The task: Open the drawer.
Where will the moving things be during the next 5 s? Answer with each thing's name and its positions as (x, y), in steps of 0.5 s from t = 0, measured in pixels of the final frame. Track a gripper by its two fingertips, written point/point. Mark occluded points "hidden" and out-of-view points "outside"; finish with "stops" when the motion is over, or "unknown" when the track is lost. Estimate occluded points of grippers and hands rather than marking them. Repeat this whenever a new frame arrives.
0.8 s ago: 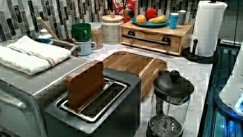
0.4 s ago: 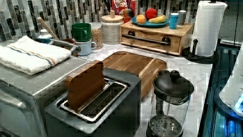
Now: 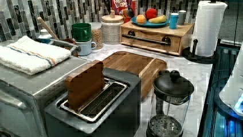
black robot gripper: (109, 11)/(129, 9) (114, 15)/(131, 12) (120, 21)/(134, 16) (129, 26)/(139, 20) (137, 26)/(147, 20) (135, 30)/(144, 25) (132, 35)/(142, 29) (134, 42)/(143, 36) (136, 46)/(145, 40) (137, 48)/(146, 41) (134, 50)/(143, 44)

